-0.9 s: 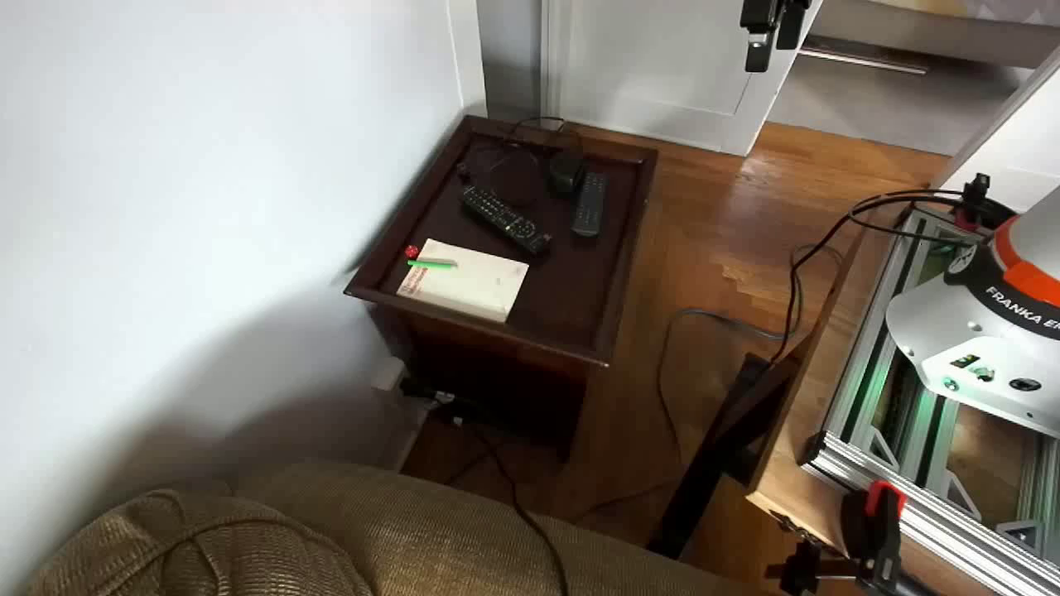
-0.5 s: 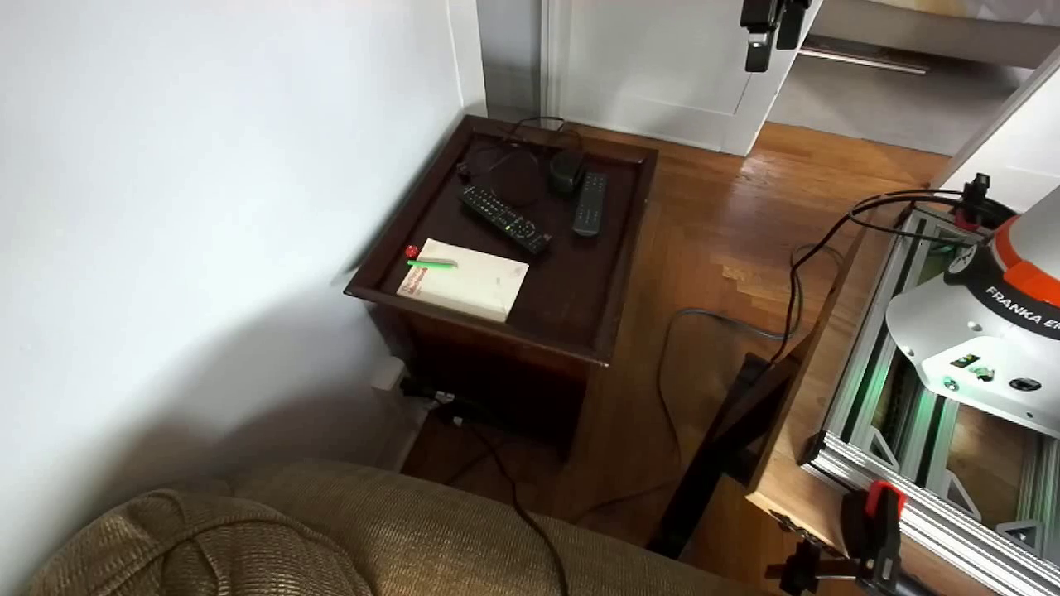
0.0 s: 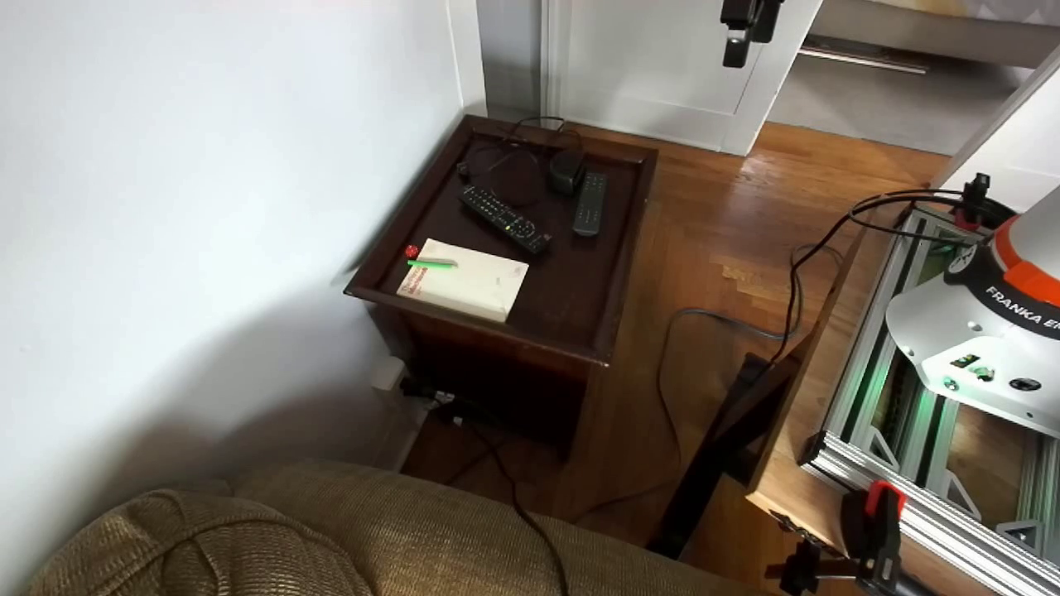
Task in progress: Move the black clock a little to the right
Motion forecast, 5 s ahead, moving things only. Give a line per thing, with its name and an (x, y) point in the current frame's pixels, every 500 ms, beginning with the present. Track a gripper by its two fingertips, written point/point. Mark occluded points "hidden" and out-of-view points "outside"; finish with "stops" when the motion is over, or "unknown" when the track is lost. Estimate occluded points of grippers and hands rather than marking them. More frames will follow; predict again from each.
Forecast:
gripper: (758, 42)/(733, 66) (672, 39)/(657, 72) (616, 41)/(599, 70) (598, 85)/(582, 113) (593, 92)/(577, 120) (583, 97)/(566, 124) (574, 110)/(557, 136) (569, 125)/(552, 150) (560, 136)/(546, 159) stops

